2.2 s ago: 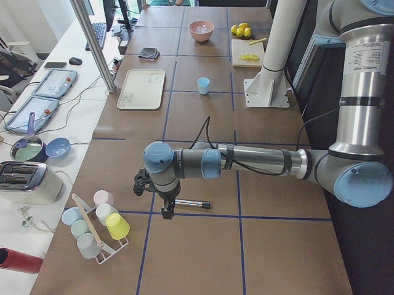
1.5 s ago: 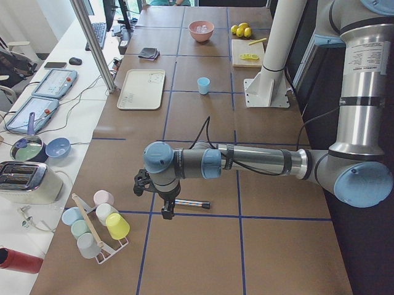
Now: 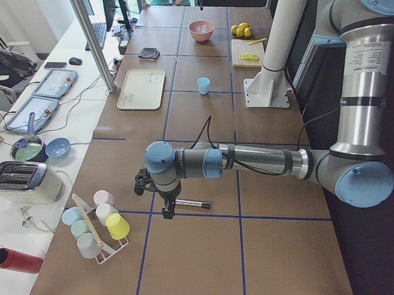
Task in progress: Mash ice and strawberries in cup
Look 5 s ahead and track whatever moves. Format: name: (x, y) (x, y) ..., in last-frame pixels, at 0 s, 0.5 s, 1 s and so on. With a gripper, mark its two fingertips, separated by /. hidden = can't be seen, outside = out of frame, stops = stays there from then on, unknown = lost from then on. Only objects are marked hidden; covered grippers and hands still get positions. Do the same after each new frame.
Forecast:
clear ice cube: (206, 28) (206, 28) (206, 28) (206, 28) (206, 28) (206, 28) (206, 28) (206, 28) (206, 27) (207, 22) (208, 16)
robot's right gripper: (201, 11)/(198, 5) (204, 15)/(200, 11) (206, 21)/(202, 17) (207, 24)/(204, 21) (207, 27)/(203, 25) (207, 28)/(204, 25) (208, 28)/(205, 26) (208, 29)/(205, 26) (208, 29)/(205, 27) (207, 28)/(206, 27) (210, 18)/(209, 17)

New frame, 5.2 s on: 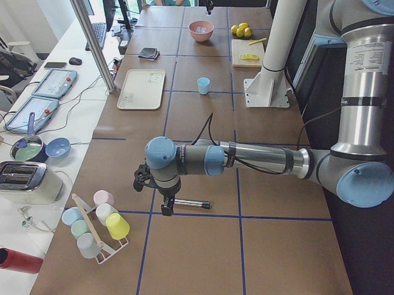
clear ice cube: (209, 15) (199, 13) (191, 13) (197, 34) (203, 55) (205, 68) (205, 74) (205, 80) hidden hidden hidden
robot's right gripper: (210, 15)/(209, 14) (201, 12)/(200, 11) (191, 16)/(190, 14) (196, 38)/(195, 37) (206, 59)/(206, 57) (207, 71)/(207, 69) (206, 78)/(206, 76) (207, 80)/(206, 78) (208, 81)/(206, 76) (206, 78)/(204, 69) (198, 50)/(198, 43)

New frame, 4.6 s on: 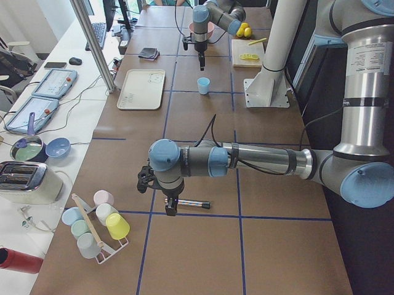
robot's left gripper: (175, 211)/(179, 188) (174, 209)/(178, 187) (174, 209)/(178, 186) (174, 207)/(177, 185) (173, 204)/(176, 181) (172, 203)/(176, 181) stops
robot's right gripper: (204, 74)/(202, 65) (197, 45)/(197, 37) (199, 30)/(199, 23) (201, 23)/(202, 17) (200, 25)/(203, 19) (201, 28)/(203, 21) (203, 32)/(205, 25) (203, 32)/(205, 27) stops

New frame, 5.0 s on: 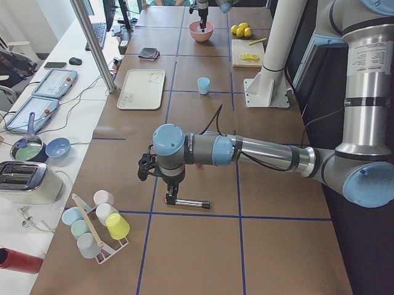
clear ice cube: (203, 31) (202, 28) (201, 24) (198, 25) (196, 36) (200, 56) (203, 76) (204, 80) (204, 81) hidden hidden
robot's right gripper: (204, 33)/(205, 29) (204, 33)/(205, 30) (203, 29)/(204, 27) (198, 24)/(199, 22) (198, 37)/(198, 35) (200, 58)/(201, 56) (204, 79)/(204, 76) (206, 81)/(206, 78) (206, 81)/(207, 78) (205, 82)/(206, 73) (197, 63)/(199, 56)

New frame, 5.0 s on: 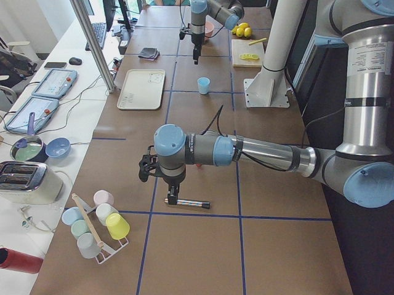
robot's left gripper: (175, 200)/(178, 178) (174, 199)/(177, 177) (174, 196)/(177, 174) (174, 192)/(177, 170) (174, 190)/(177, 168) stops
robot's right gripper: (197, 62)/(199, 55) (194, 41)/(195, 34) (193, 28)/(194, 21) (194, 21)/(196, 15) (196, 25)/(198, 19) (197, 27)/(199, 22) (197, 29)/(199, 25) (198, 31)/(199, 27) stops

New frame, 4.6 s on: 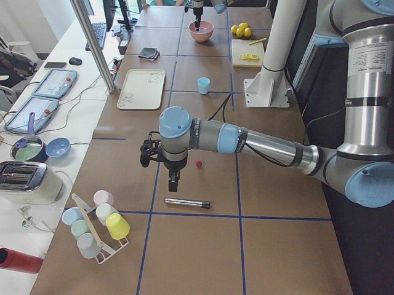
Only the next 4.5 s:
clear ice cube: (198, 31) (198, 30) (198, 30) (198, 29) (198, 37) (199, 45) (200, 53) (203, 67) (204, 76) (204, 80)
robot's right gripper: (198, 32)/(199, 28) (199, 33)/(200, 28) (199, 33)/(200, 29) (198, 31)/(199, 29) (196, 24)/(196, 22) (193, 32)/(193, 30) (200, 50)/(200, 47) (205, 68)/(205, 65) (206, 78)/(206, 75) (205, 81)/(206, 78)

